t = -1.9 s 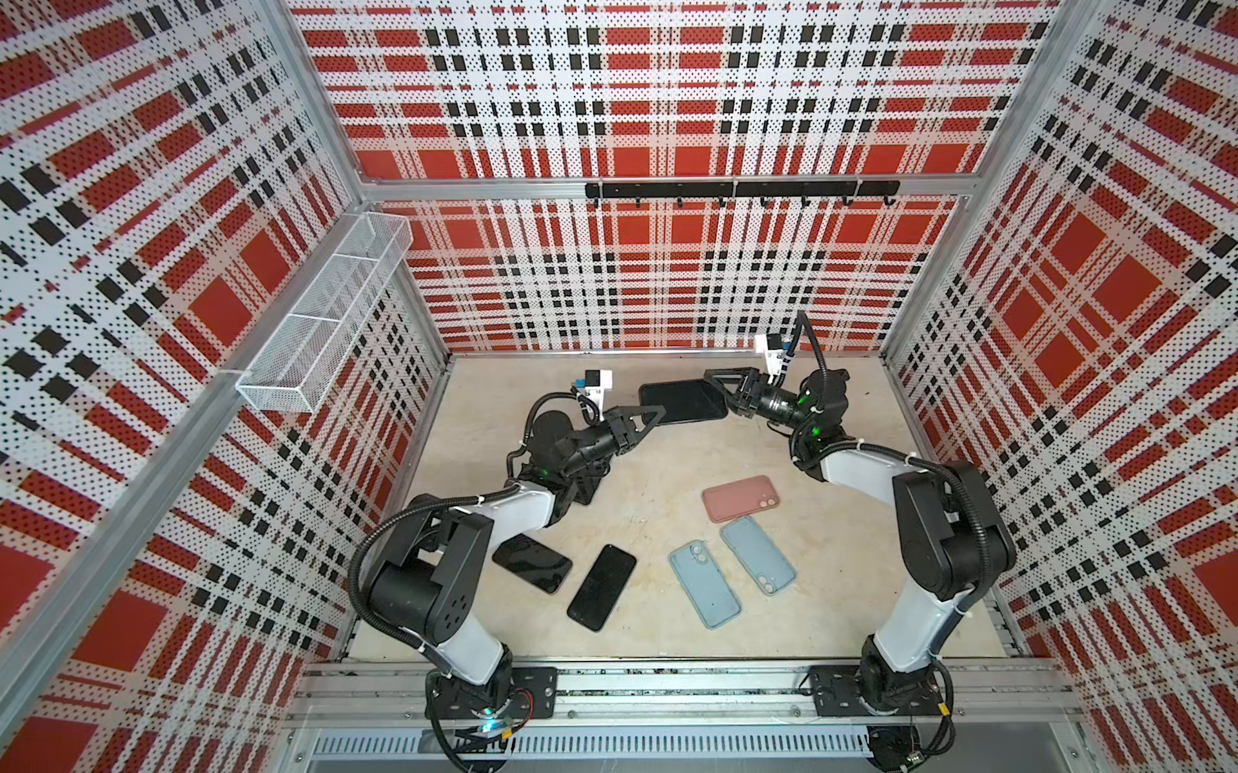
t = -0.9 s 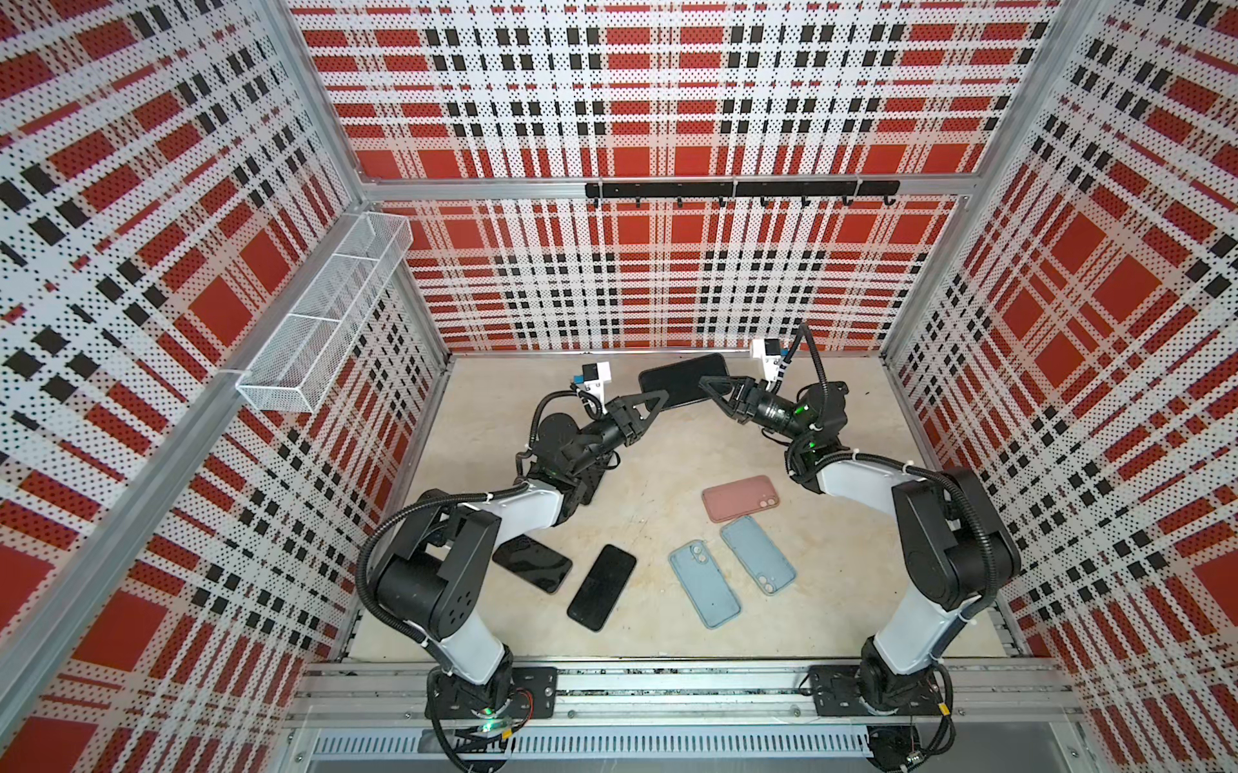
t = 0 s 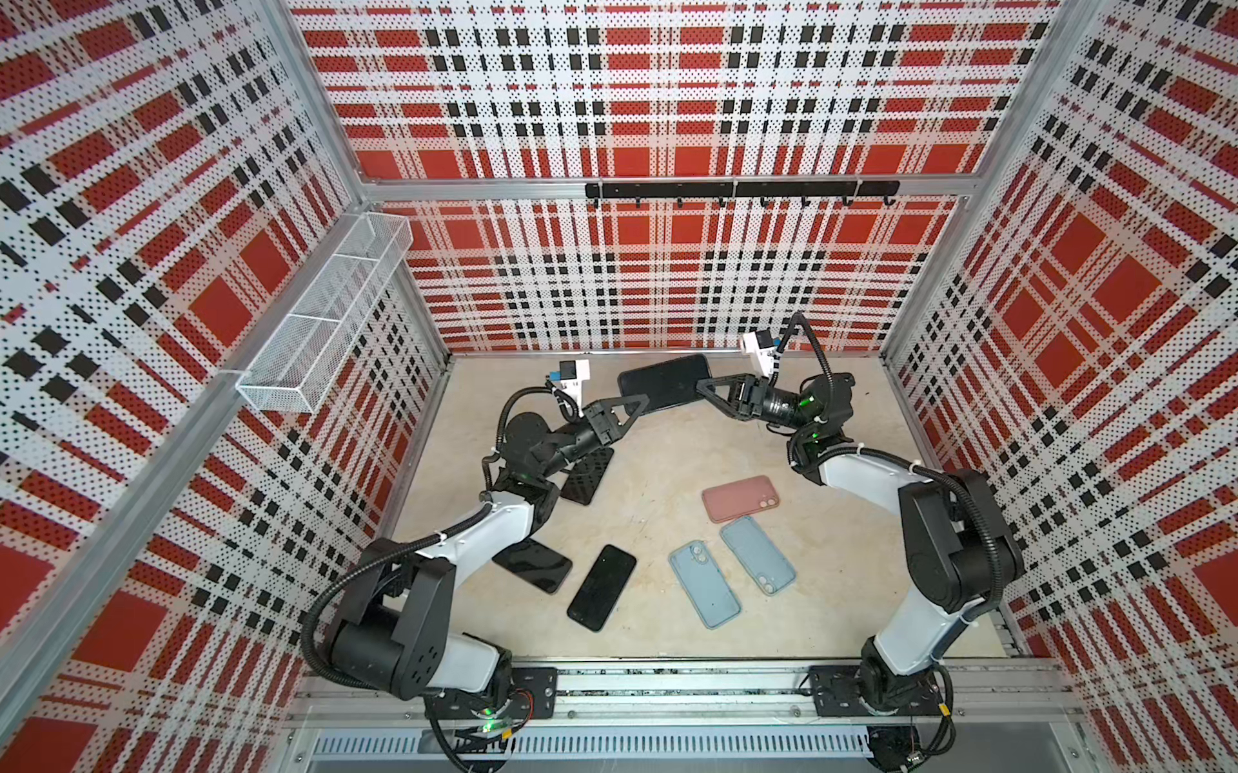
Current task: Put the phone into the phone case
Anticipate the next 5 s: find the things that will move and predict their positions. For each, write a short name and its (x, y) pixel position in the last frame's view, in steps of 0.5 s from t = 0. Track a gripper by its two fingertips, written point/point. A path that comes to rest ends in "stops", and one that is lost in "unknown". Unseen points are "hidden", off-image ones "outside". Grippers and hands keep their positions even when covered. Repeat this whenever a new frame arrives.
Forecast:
black phone in dark case: (665, 383) (675, 399) (678, 409) (676, 410) (666, 418) (657, 427) (656, 432) stops
robot's left gripper: (645, 399)/(646, 398) (653, 407)/(654, 406) (655, 420)/(655, 419) (628, 405)/(634, 399) (578, 418)/(598, 411) (574, 430)/(597, 422) (573, 435)/(597, 427) (564, 440)/(593, 433) (521, 448)/(562, 434) (523, 461)/(567, 449) (559, 510)/(604, 501)
robot's right gripper: (698, 384)/(696, 386) (697, 387)/(693, 388) (694, 389)/(693, 389) (692, 390)/(692, 390) (673, 386)/(674, 387) (663, 414)/(665, 414) (659, 413)/(664, 415) (659, 416)/(671, 421) (669, 417)/(691, 423) (696, 419)/(725, 419) (734, 481)/(769, 479)

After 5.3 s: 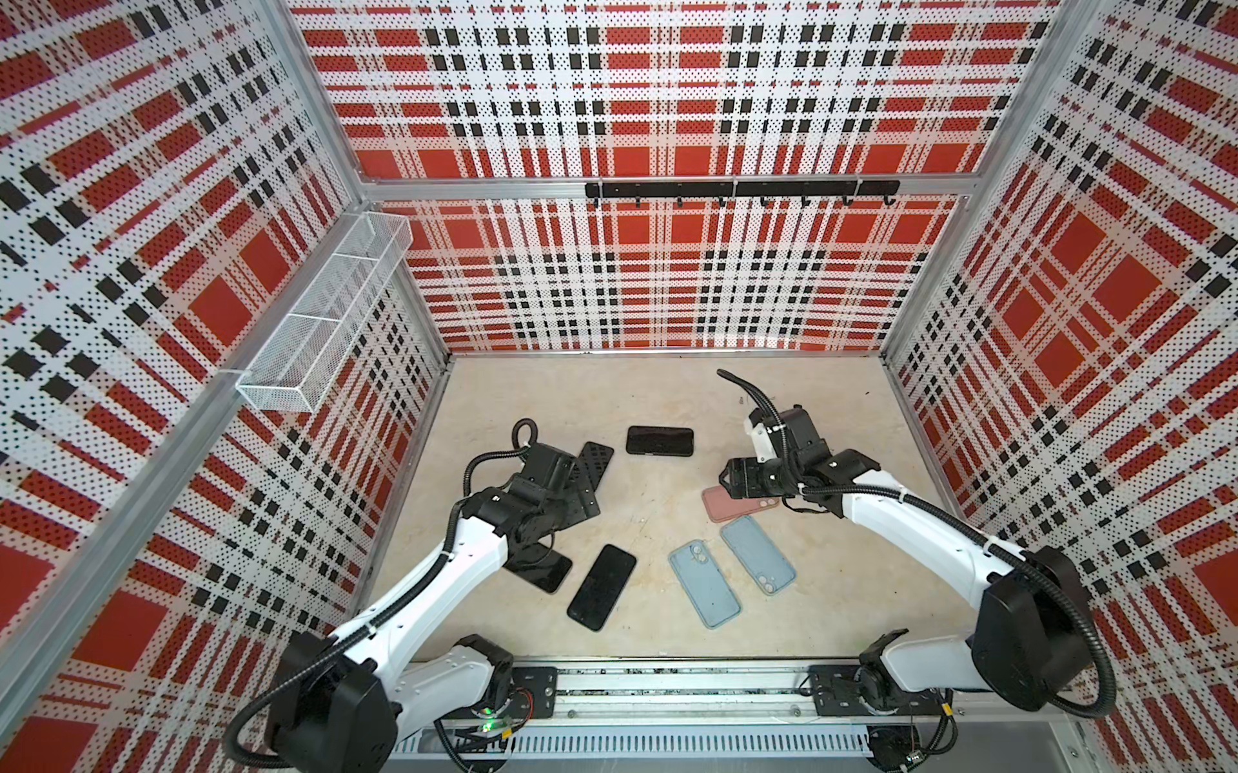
black phone: (586, 473) (586, 473) (586, 473) (586, 473) (586, 473) (586, 473) (586, 473) (592, 475) (632, 468) (652, 475) (672, 482)
robot's left gripper: (547, 517)/(590, 499) (529, 538)/(559, 501) (540, 524)/(566, 488) (550, 464)/(596, 458) (565, 475)/(606, 483) (569, 475)/(605, 483) (569, 476)/(599, 482) (578, 477)/(608, 485) (616, 465)/(643, 480) (639, 466)/(664, 487) (652, 473)/(676, 498)
robot's right gripper: (721, 480)/(754, 478) (616, 433)/(643, 429) (592, 431)/(617, 429) (621, 420)/(647, 423) (655, 400)/(680, 403) (657, 404)/(683, 407) (659, 404)/(684, 407) (672, 400)/(698, 404) (697, 411)/(721, 419) (683, 441)/(699, 449) (675, 448)/(685, 455)

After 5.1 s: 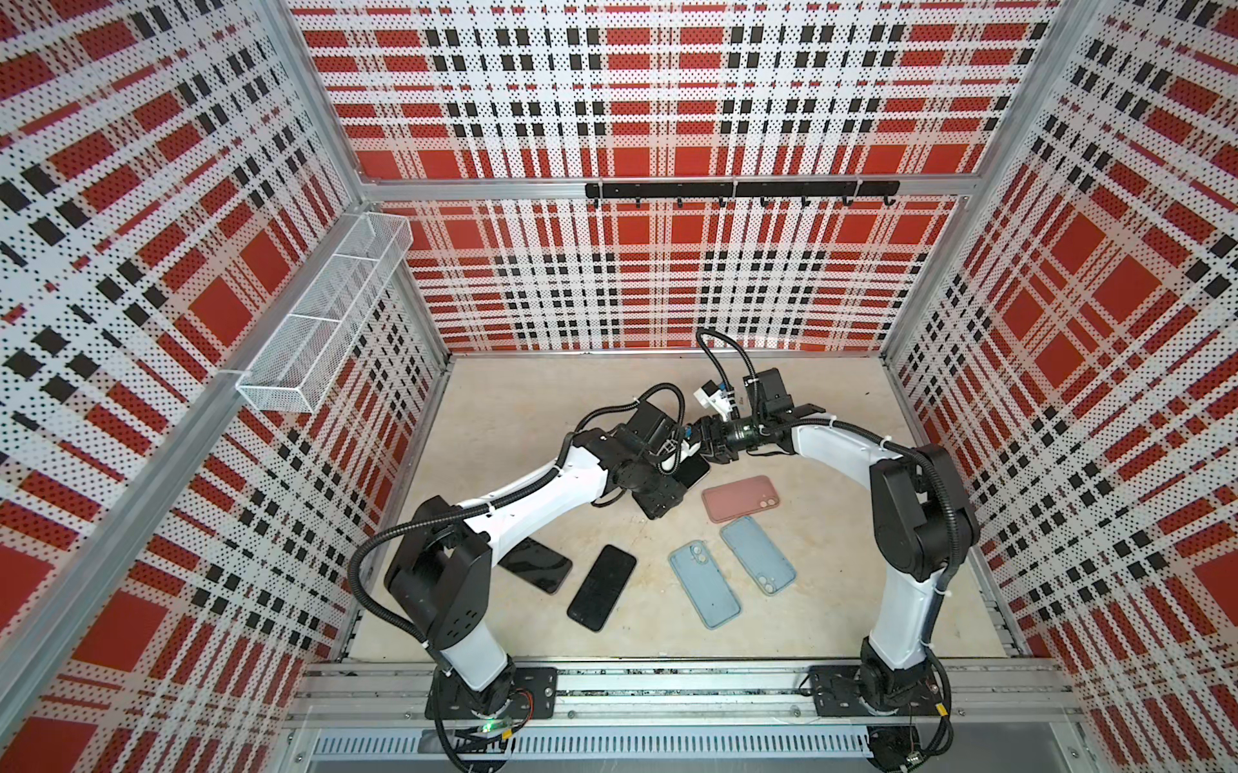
black phone: (675, 483) (677, 482) (678, 479) (694, 462) (736, 440) (760, 446) (762, 454) (763, 455) (767, 460) (771, 466) (771, 474)
light blue phone case: (704, 584) (704, 584) (704, 584) (704, 584) (704, 584) (704, 584) (704, 587) (702, 591) (684, 561) (666, 530) (654, 506)
robot's left gripper: (654, 474)/(677, 500) (657, 472)/(678, 500) (655, 470)/(676, 498) (637, 444)/(668, 473) (626, 498)/(663, 510) (651, 589)/(689, 590) (671, 591)/(696, 591) (684, 584)/(684, 584) (683, 513)/(683, 513) (641, 481)/(641, 481) (658, 481)/(658, 481)
robot's right gripper: (673, 447)/(684, 454) (674, 454)/(678, 458) (675, 455)/(676, 456) (704, 430)/(705, 431) (754, 413)/(755, 413) (771, 429)/(774, 429) (775, 432)/(777, 432) (775, 431)/(777, 432) (791, 424)/(793, 425) (794, 425)/(796, 425) (784, 452)/(787, 453)

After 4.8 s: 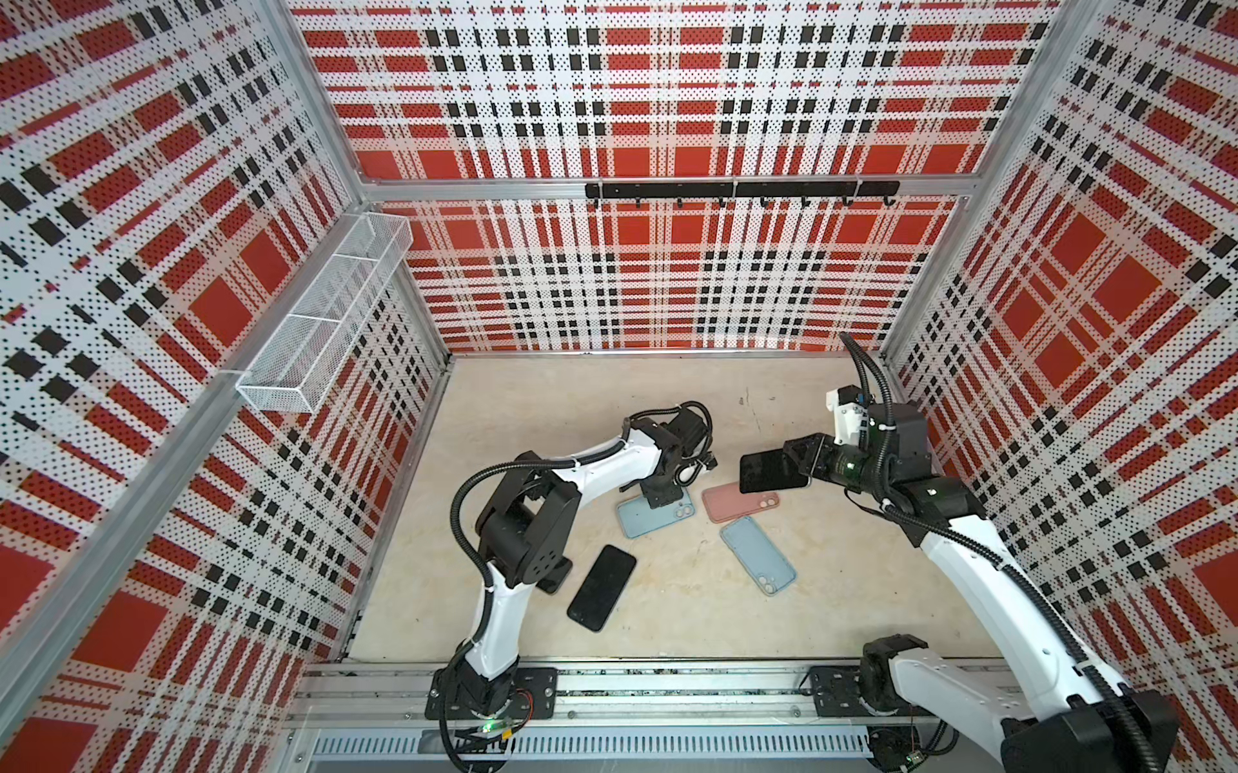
black phone: (774, 470) (766, 482) (747, 473) (739, 461) (737, 458) (729, 464) (712, 472) (685, 476) (657, 480) (646, 481) (644, 481)
robot's left gripper: (655, 489)/(655, 489) (650, 463)/(654, 475) (606, 427)/(629, 438) (602, 522)/(624, 514) (618, 516)/(630, 511) (613, 503)/(615, 502) (609, 491)/(612, 491) (583, 472)/(625, 464) (590, 496)/(627, 479) (605, 503)/(636, 483) (609, 499)/(640, 479)
robot's right gripper: (787, 445)/(789, 446) (779, 457)/(781, 458) (748, 450)/(750, 450) (746, 431)/(748, 432) (744, 433)/(746, 433) (742, 435)/(744, 435) (719, 453)/(721, 453) (687, 456)/(688, 457) (655, 453)/(657, 454) stops

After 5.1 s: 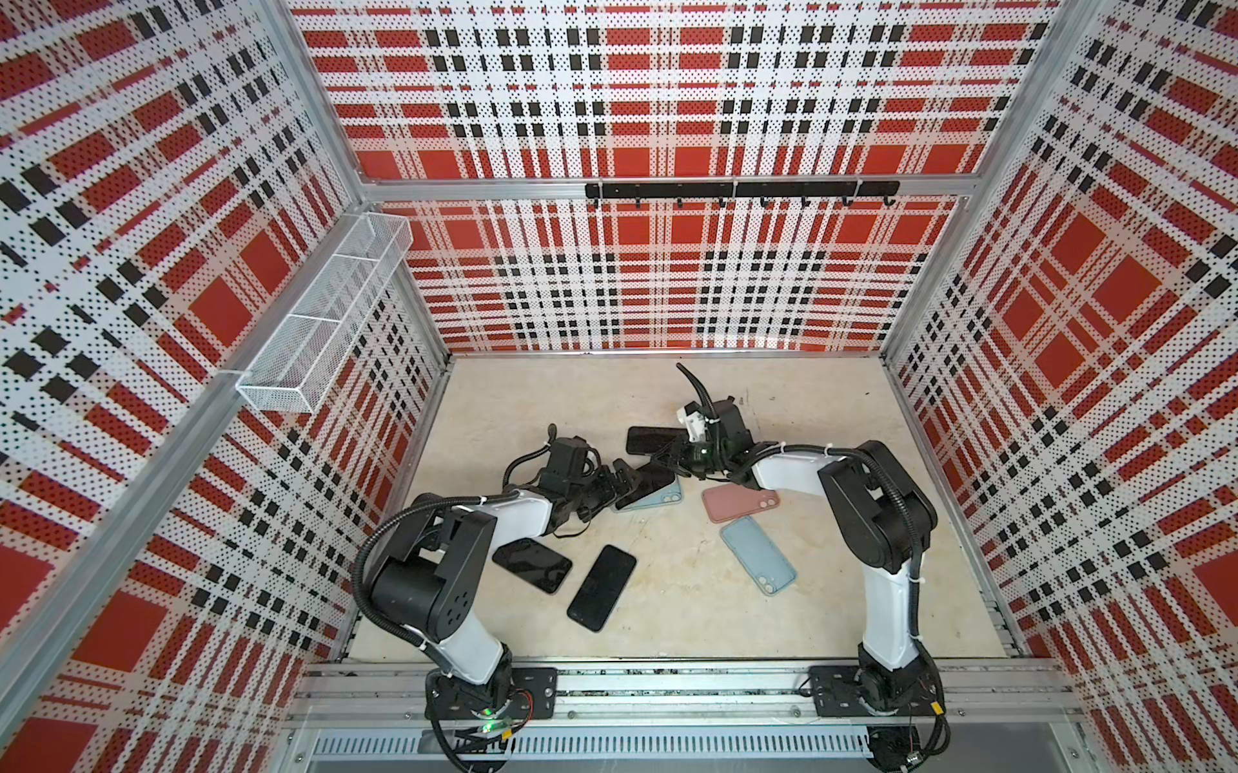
robot's left gripper: (609, 499)/(640, 478) (609, 497)/(640, 476) (607, 499)/(638, 478) (606, 499)/(638, 478) (606, 497)/(637, 475) (605, 495)/(637, 473) (598, 476)/(630, 454) (593, 485)/(626, 463) (602, 493)/(633, 470) stops
robot's right gripper: (652, 460)/(654, 461) (648, 460)/(650, 461) (655, 478)/(666, 481) (653, 477)/(670, 480) (647, 474)/(658, 476) (648, 472)/(650, 472) (656, 455)/(658, 456) (663, 448)/(664, 449) (660, 464)/(661, 465) stops

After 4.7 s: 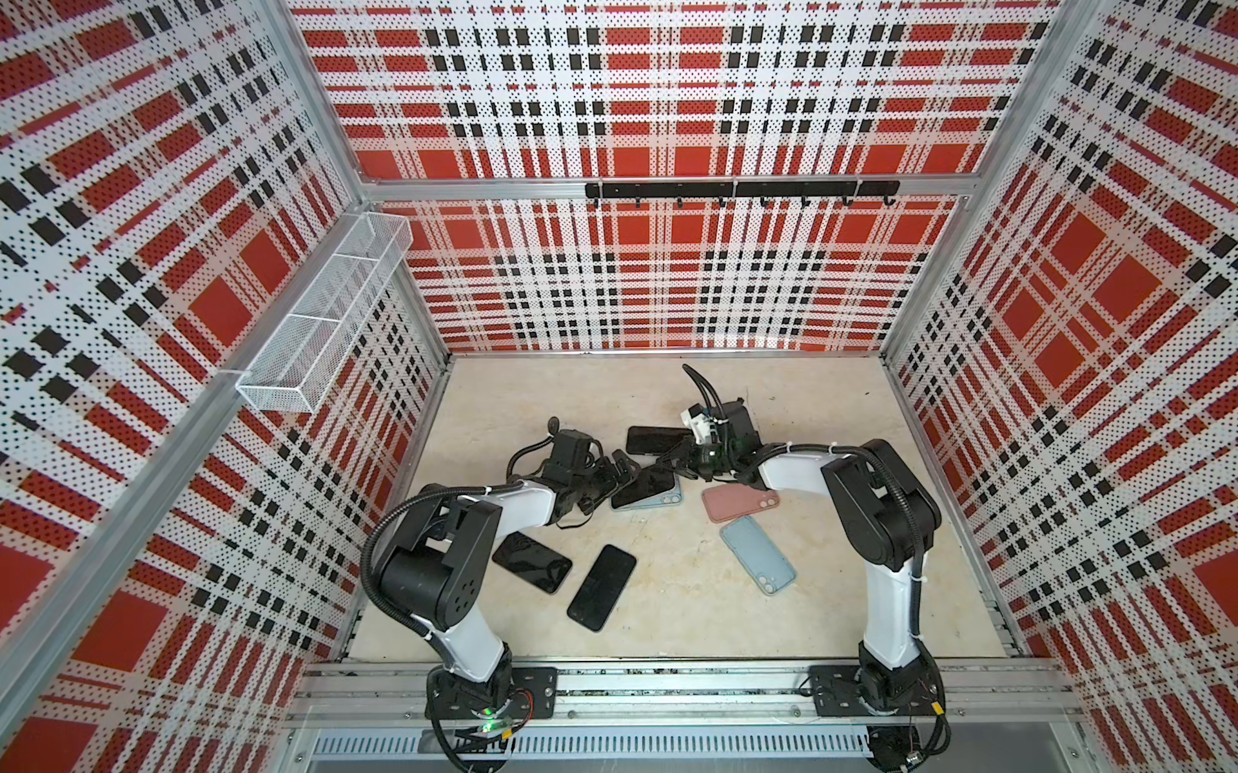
light blue phone case: (646, 493) (646, 493) (646, 493) (643, 494) (640, 495) (638, 495) (638, 495) (639, 492) (640, 488) (638, 485) (643, 468)
robot's right gripper: (658, 463)/(659, 464) (658, 471)/(670, 475) (664, 451)/(689, 455) (672, 473)/(685, 474) (671, 477)/(671, 477) (667, 474)/(684, 476) (656, 479)/(675, 484) (656, 476)/(671, 483) (657, 474)/(664, 479) (661, 476)/(663, 477) (665, 465)/(667, 466)

